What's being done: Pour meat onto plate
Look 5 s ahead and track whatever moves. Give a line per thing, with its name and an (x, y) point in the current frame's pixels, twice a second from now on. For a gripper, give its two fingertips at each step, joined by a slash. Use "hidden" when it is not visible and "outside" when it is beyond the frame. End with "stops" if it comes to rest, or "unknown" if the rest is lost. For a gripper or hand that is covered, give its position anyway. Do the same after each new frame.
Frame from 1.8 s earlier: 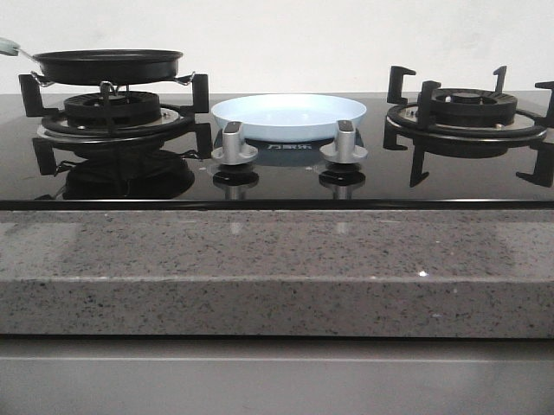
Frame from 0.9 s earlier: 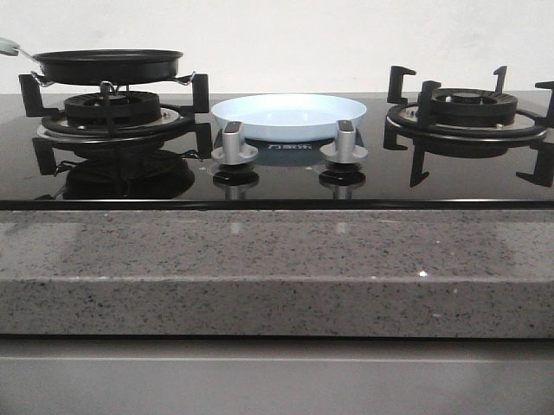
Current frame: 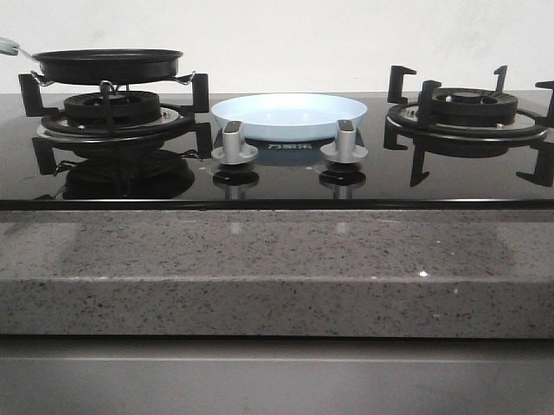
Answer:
light blue plate: (289, 117) (289, 117) (289, 117) (289, 117) (289, 117) (289, 117) (289, 117) (289, 117) (289, 110) (288, 77) (287, 44)
robot's right gripper: outside outside outside outside outside (403, 16)/(445, 29) (360, 65)/(382, 71) (346, 99)/(367, 104) (348, 106)/(365, 110) (352, 107)/(355, 108) (359, 45)/(362, 45)

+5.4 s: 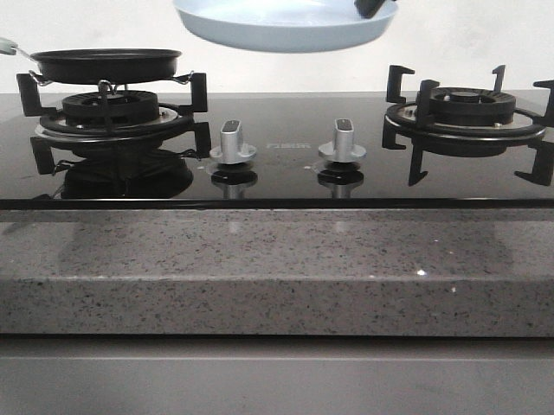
light blue plate: (286, 17) (291, 115) (293, 128) stops
robot's left gripper: outside outside outside outside outside outside outside outside outside/(7, 9) outside/(2, 16) outside/(0, 14)
robot's right gripper: (370, 0)/(373, 2) (379, 82)/(382, 83) (382, 97)/(385, 98) stops

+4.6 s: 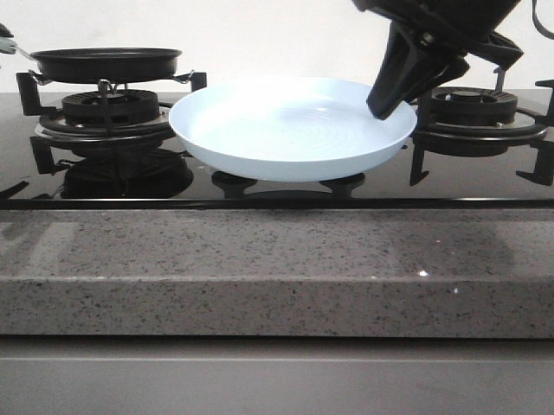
black frying pan: (104, 66) (106, 62) hidden (177, 2) (210, 22) (236, 25) (245, 11) (230, 1) (180, 1) (144, 5) (121, 27)
brown meat slices: hidden hidden hidden (197, 8) (217, 38) (238, 75) (253, 104) (261, 122) stops
robot's left gripper: outside/(1, 18) outside/(1, 10) outside outside outside outside outside outside outside outside outside

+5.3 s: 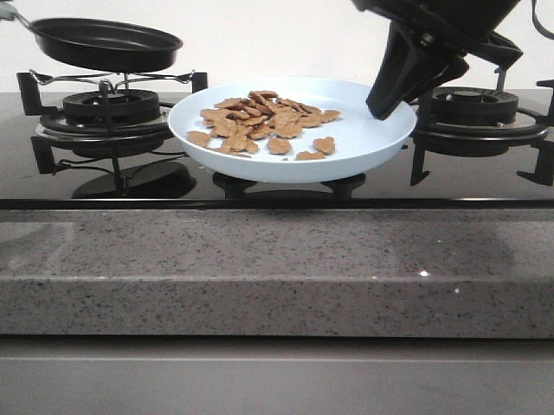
light blue plate: (293, 131) (293, 131) (293, 131) (293, 131) (293, 131) (293, 131) (296, 101) (300, 64) (293, 76) (289, 123) (287, 124)
black frying pan: (104, 44) (117, 63) stops
brown meat slices: (261, 124) (261, 124) (262, 124) (262, 124) (262, 124) (262, 124) (269, 95) (277, 58) (272, 72) (273, 116) (270, 121)
robot's left gripper: outside (15, 29)/(17, 6) outside outside outside outside outside stops
robot's right gripper: (382, 98)/(384, 99) (382, 98)/(384, 99) (382, 98)/(384, 99) (382, 98)/(384, 99) (382, 98)/(384, 99) (382, 98)/(384, 99) (381, 92)/(384, 93) (386, 21)/(388, 22) (360, 59)/(362, 60) (352, 90)/(362, 94) (372, 11)/(391, 19)

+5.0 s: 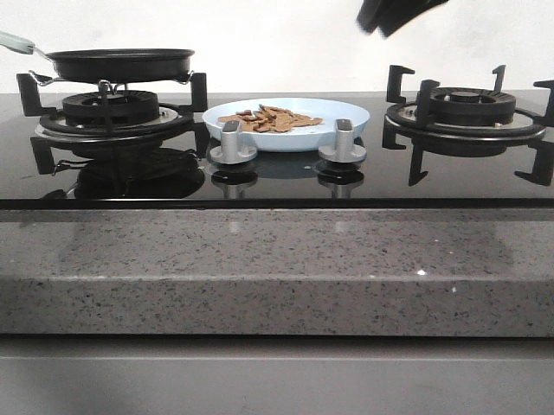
robot's right gripper: (370, 14)/(388, 22) outside outside outside outside outside outside outside outside outside outside

